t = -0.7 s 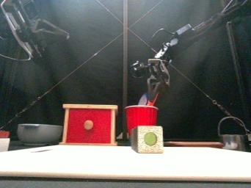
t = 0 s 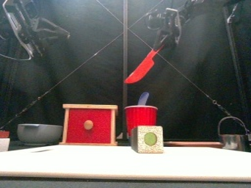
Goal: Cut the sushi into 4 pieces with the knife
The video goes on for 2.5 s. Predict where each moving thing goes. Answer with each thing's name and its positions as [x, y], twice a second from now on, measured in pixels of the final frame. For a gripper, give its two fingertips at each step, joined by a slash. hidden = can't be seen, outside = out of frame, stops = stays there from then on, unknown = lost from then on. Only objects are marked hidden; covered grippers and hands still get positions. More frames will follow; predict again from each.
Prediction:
red plastic knife: [143, 67] [137, 55] [133, 56] [128, 58] stops
robot's left gripper: [64, 45]/[61, 38] [67, 51]/[64, 41] [79, 62]/[75, 48] [92, 67]/[89, 55] [104, 74]/[103, 63] [100, 75]/[99, 66]
robot's right gripper: [153, 51]/[153, 52] [158, 44]/[158, 44] [159, 45]/[159, 46] [155, 45]/[155, 45] stops

